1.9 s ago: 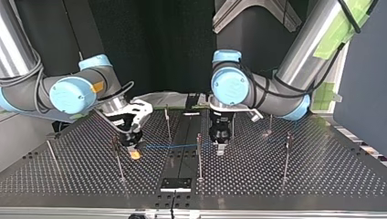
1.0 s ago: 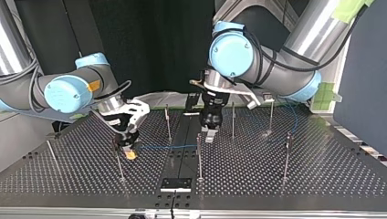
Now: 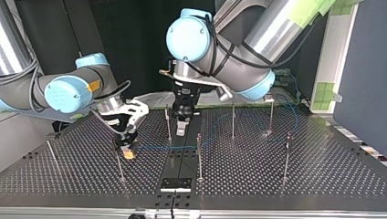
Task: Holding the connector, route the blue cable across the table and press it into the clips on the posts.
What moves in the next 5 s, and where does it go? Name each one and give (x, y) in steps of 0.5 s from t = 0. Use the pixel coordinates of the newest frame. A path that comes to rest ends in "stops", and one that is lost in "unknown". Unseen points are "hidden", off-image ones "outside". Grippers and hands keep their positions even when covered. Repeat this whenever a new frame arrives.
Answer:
blue cable with connector: (242, 126) (242, 126) (242, 126) (242, 126) (242, 126) (242, 126) (242, 125) (241, 123) (241, 119) (241, 117) (241, 115)
robot's left gripper: (181, 129) (182, 134) (179, 148) (175, 159) (177, 154) (178, 153) (180, 153) (182, 140) (182, 128) (183, 120) (181, 109)
robot's right gripper: (133, 149) (133, 149) (133, 149) (132, 149) (132, 149) (132, 149) (132, 149) (136, 142) (140, 127) (143, 117) (147, 107)

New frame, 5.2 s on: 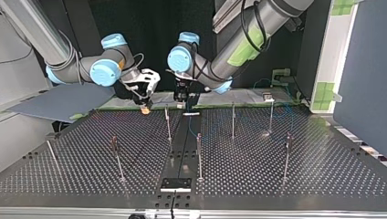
blue cable with connector: (241, 114) (241, 114) (239, 114) (239, 115) (238, 117) (236, 117) (234, 117) (232, 117) stops
robot's left gripper: (180, 107) (181, 109) (181, 108) (182, 111) (186, 129) (185, 131) (183, 122) (173, 109) (156, 98) (152, 106) (152, 108)
robot's right gripper: (148, 107) (150, 103) (144, 107) (143, 108) (137, 113) (132, 116) (128, 117) (128, 117) (128, 116) (123, 114) (118, 117)

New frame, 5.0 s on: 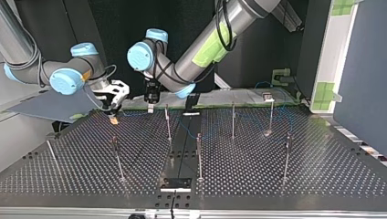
blue cable with connector: (229, 117) (229, 117) (229, 117) (229, 117) (229, 117) (226, 118) (219, 120) (213, 122) (209, 124) (208, 125) (206, 126)
robot's left gripper: (152, 108) (153, 109) (148, 115) (148, 115) (145, 119) (148, 119) (143, 126) (137, 128) (135, 136) (135, 148) (139, 155)
robot's right gripper: (118, 117) (120, 116) (124, 115) (123, 116) (123, 116) (120, 120) (108, 134) (97, 138) (90, 140) (92, 139) (85, 145)

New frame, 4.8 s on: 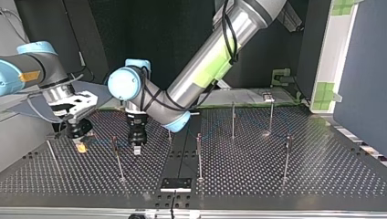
robot's left gripper: (138, 153) (140, 151) (138, 146) (137, 139) (130, 136) (137, 136) (136, 122) (125, 97) (126, 84) (141, 79) (154, 77)

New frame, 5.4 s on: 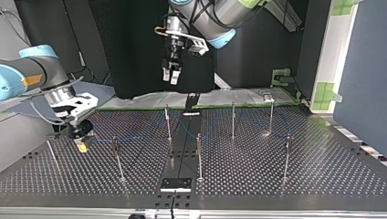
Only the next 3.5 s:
robot's left gripper: (170, 81) (191, 81) (198, 72) (205, 62) (209, 57) stops

